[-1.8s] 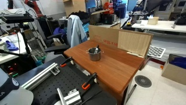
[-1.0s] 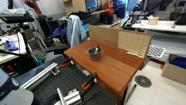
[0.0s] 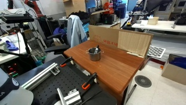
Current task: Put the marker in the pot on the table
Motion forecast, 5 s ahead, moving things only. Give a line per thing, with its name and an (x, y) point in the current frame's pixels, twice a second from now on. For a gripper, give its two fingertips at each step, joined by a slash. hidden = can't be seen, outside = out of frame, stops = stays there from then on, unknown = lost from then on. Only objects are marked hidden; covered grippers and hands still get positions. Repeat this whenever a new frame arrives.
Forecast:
gripper: outside outside outside outside (99, 21)/(87, 20) (99, 37)/(88, 34) (99, 44)/(89, 41) (102, 48)/(92, 45) (100, 50)/(91, 47) (99, 51)/(93, 49) (97, 51)/(95, 51)

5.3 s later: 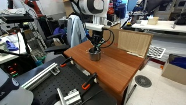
black and white marker: (96, 52) (96, 52) (96, 52) (96, 52) (96, 52) (96, 49) (94, 38) (87, 38) (85, 43) (86, 48) (87, 52)
gripper: (96, 51)/(96, 51) (96, 51)/(96, 51) (99, 51)/(94, 49) (97, 51)/(96, 50) (97, 51)/(96, 50) (99, 47)/(97, 46) (96, 35)/(95, 34) (87, 32)/(85, 31) (85, 42)/(84, 41) (87, 49)/(86, 48) (88, 51)/(87, 50)

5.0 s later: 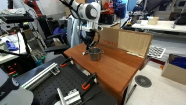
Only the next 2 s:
gripper: (88, 51)/(87, 50) (91, 50)/(87, 49) (93, 47)/(86, 45) (91, 39)/(84, 37) (91, 40)/(84, 38)

